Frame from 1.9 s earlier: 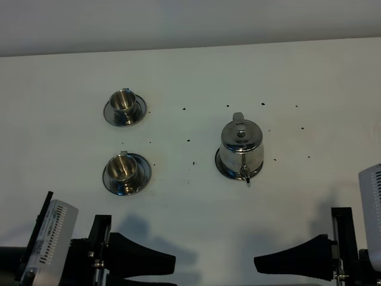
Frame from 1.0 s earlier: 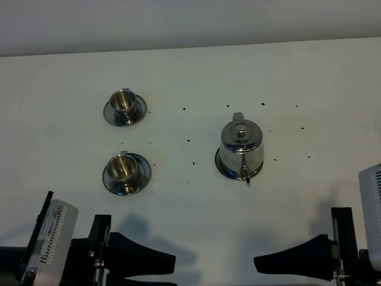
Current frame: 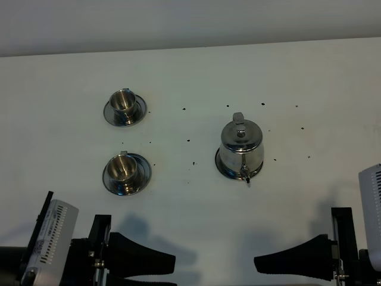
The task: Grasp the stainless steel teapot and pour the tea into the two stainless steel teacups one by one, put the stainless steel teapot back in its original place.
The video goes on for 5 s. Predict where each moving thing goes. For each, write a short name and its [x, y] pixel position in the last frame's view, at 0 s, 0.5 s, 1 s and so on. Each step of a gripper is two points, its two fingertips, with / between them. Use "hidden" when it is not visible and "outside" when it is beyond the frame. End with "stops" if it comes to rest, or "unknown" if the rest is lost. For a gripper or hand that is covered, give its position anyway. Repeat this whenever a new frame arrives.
left gripper: [175, 265]/[177, 285] [175, 265]/[177, 285] [175, 265]/[177, 285] [175, 265]/[177, 285] [175, 265]/[177, 285] [175, 265]/[177, 285] [174, 254]/[177, 275] [172, 227]/[178, 247] [170, 200]/[179, 218] [104, 214]/[117, 236] [36, 229]/[49, 261]
right gripper: [255, 265]/[252, 285] [255, 265]/[252, 285] [255, 265]/[252, 285] [255, 265]/[252, 285] [255, 265]/[252, 285] [255, 265]/[252, 285] [256, 255]/[252, 280] [258, 232]/[250, 264] [260, 209]/[249, 249] [258, 196]/[243, 230] [253, 186]/[235, 213]

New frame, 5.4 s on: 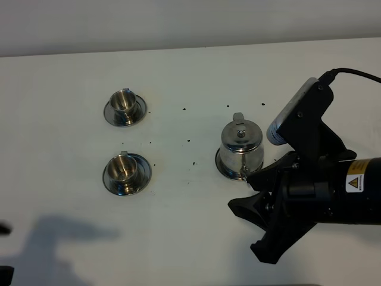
right gripper: [247, 179]/[229, 204] [245, 177]/[227, 202] [245, 176]/[226, 201] [244, 176]/[226, 201] [241, 175]/[223, 200] [220, 160]/[199, 182] [197, 117]/[171, 133] [228, 84]/[201, 99] [258, 66]/[228, 77] [243, 83]/[218, 96] [239, 96]/[217, 111]

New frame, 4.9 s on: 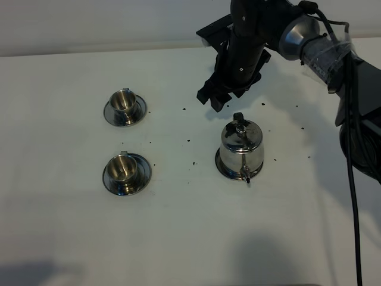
right gripper: [239, 95]/[217, 110] [239, 98]/[217, 114] [241, 102]/[221, 119] [250, 99]/[230, 118] [260, 94]/[240, 113] [268, 92]/[247, 110] [264, 95]/[243, 112] [266, 98]/[246, 116] [278, 103]/[258, 120] [290, 107]/[270, 125] [299, 102]/[278, 121]

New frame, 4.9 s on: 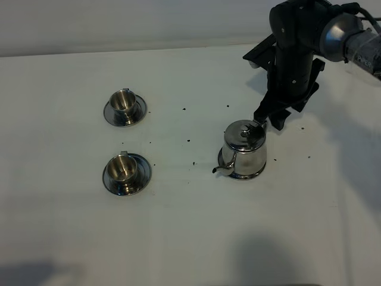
stainless steel teapot: [244, 148] [244, 148] [244, 148] [245, 149] [246, 151] [246, 152] [246, 154] stops
stainless steel saucer: [242, 159] [242, 159] [242, 159] [242, 160] [244, 161] [245, 163] [246, 165] stops
right gripper: [299, 110]/[279, 128] [291, 92]/[271, 111] [280, 95]/[260, 114] [283, 104]/[263, 122] [292, 114]/[271, 132] [300, 126]/[278, 144] [303, 142]/[280, 158] [304, 144]/[280, 161] [303, 137]/[279, 156] [299, 155]/[273, 173] [284, 163]/[259, 180]

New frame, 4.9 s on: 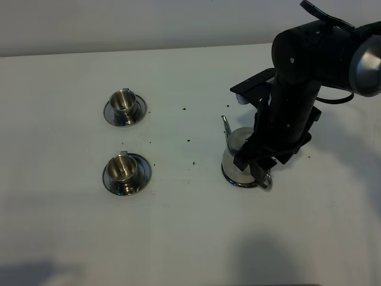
stainless steel teapot: [245, 156] [245, 156] [245, 156] [245, 156] [245, 153] [245, 152] [245, 151] [245, 148] [238, 133] [225, 110] [192, 95]
right gripper: [284, 163]/[260, 180] [282, 162]/[257, 179] [280, 164]/[255, 181] [280, 169]/[256, 183] [272, 175]/[264, 181] [271, 174]/[264, 180] [270, 172]/[263, 177] [270, 168]/[263, 174] [263, 155]/[257, 160] [252, 135]/[246, 139] [221, 114]/[215, 118]

